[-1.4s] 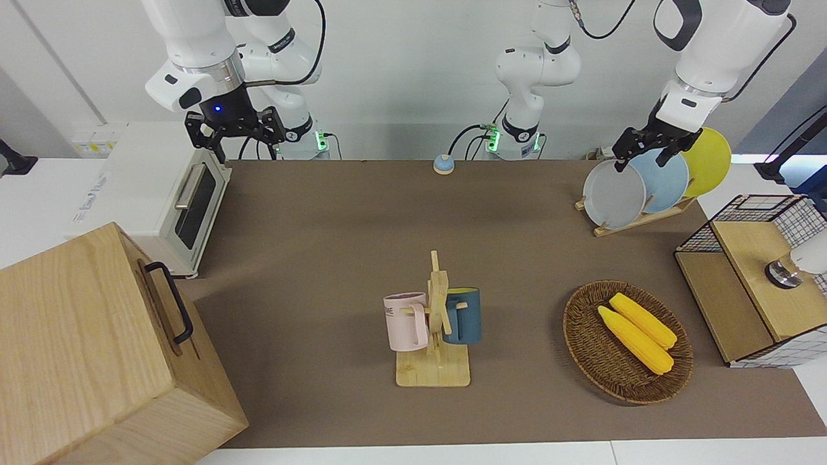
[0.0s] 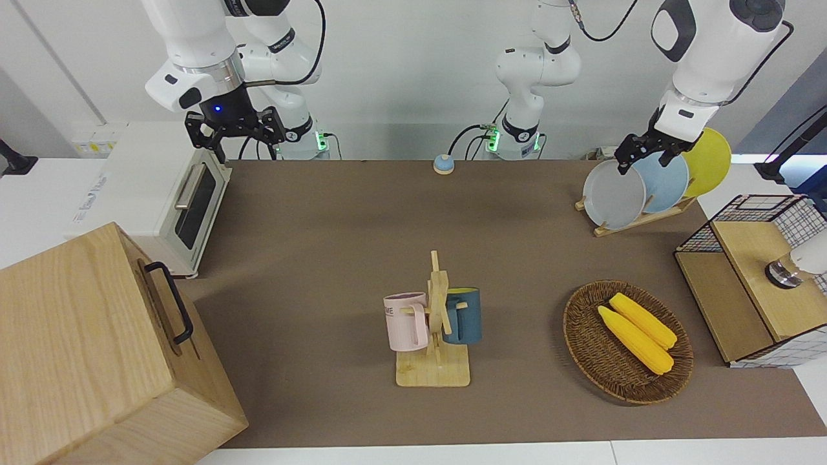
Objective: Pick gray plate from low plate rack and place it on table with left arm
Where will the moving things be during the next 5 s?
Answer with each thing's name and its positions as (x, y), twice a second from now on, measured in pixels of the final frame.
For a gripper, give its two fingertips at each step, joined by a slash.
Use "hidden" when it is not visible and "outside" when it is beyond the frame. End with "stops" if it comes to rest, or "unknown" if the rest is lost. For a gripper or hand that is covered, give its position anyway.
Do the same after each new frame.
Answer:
gray plate: (614, 195) (614, 195) (614, 195) (614, 195) (614, 195) (616, 193) (617, 191) (621, 186) (623, 183) (600, 191) (574, 201)
robot's left gripper: (623, 172)/(661, 164) (627, 170)/(666, 161) (622, 169)/(660, 161) (621, 175)/(657, 167) (624, 175)/(648, 170) (631, 174)/(638, 173) (635, 173)/(639, 172) (641, 168)/(645, 167) (647, 162)/(651, 161) (624, 167)/(628, 166) (594, 183)/(597, 182)

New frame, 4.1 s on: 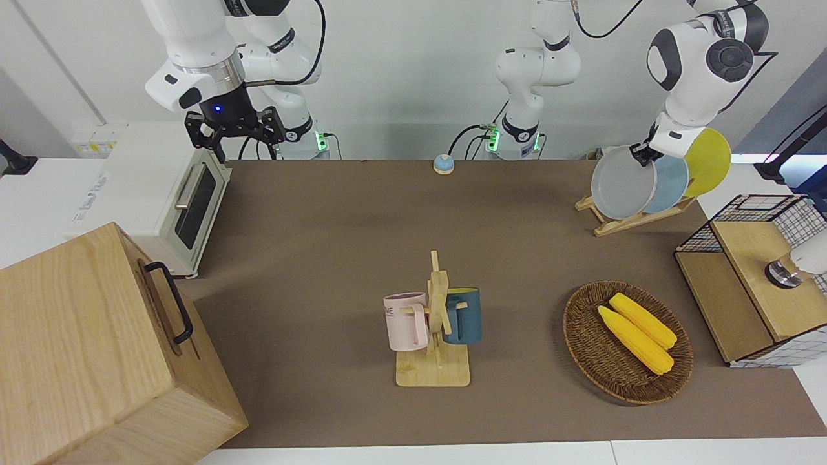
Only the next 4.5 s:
gray plate: (623, 182) (597, 192) (570, 202) (547, 212) (533, 216) (525, 220) stops
robot's left gripper: (645, 162)/(649, 161) (621, 168)/(625, 167) (588, 186)/(591, 185) (564, 192)/(567, 191) (555, 194)/(558, 193) (539, 205)/(558, 199) (546, 205)/(570, 198) (578, 197)/(607, 188) (605, 185)/(635, 175) (615, 169)/(651, 163)

